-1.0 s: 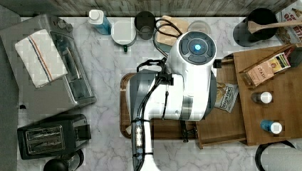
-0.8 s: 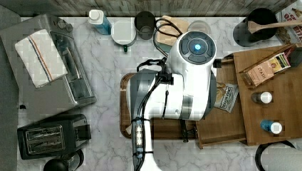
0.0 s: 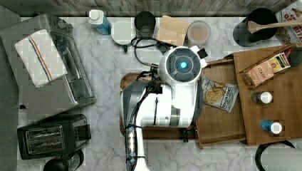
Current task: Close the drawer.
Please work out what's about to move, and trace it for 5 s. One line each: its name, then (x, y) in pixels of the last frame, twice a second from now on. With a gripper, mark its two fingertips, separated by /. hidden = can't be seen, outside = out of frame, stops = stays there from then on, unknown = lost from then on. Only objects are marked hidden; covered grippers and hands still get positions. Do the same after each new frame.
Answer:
wooden drawer with black handle: (218, 103) (218, 103) (218, 103) (218, 103) (221, 103) (229, 101) (243, 99) (259, 97) (262, 96) stops
gripper: (170, 75)/(166, 74) (161, 87)/(157, 87) (165, 101)/(161, 102) (168, 108)/(165, 108) (175, 108)/(171, 110) (187, 106)/(183, 107) (210, 103)/(206, 104) (224, 101)/(220, 102) stops

